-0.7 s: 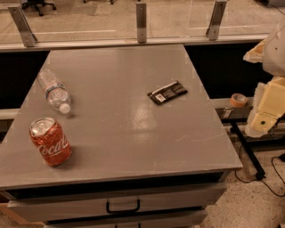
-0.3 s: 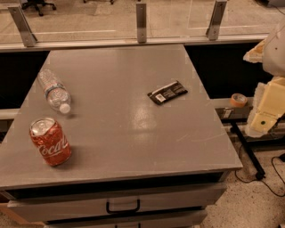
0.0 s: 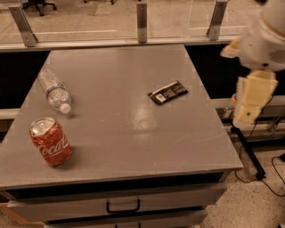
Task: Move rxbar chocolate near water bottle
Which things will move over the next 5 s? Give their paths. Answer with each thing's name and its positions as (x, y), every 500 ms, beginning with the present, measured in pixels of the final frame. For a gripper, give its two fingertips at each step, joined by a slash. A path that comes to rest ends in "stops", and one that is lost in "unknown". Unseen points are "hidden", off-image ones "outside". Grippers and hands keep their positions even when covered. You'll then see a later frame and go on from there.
black rxbar chocolate bar: (168, 93) (168, 93) (168, 93) (168, 93) (168, 93) (167, 93) (166, 94) (136, 82) (112, 76) (97, 72) (97, 71)
robot gripper: (222, 54)/(240, 127) (183, 51)/(215, 107) (168, 54)/(204, 99) (165, 60)/(198, 95) (162, 67)/(192, 92) (166, 78)/(183, 93) (170, 84)/(181, 94) (144, 74)/(155, 86) (123, 70)/(132, 82) (111, 67)/(118, 80) (111, 69)/(115, 80)

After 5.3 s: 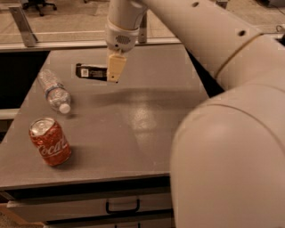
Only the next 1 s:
black rxbar chocolate bar: (97, 73) (91, 84) (88, 91)
robot gripper: (111, 72)/(112, 82) (105, 80)/(104, 90) (99, 82)/(97, 94)

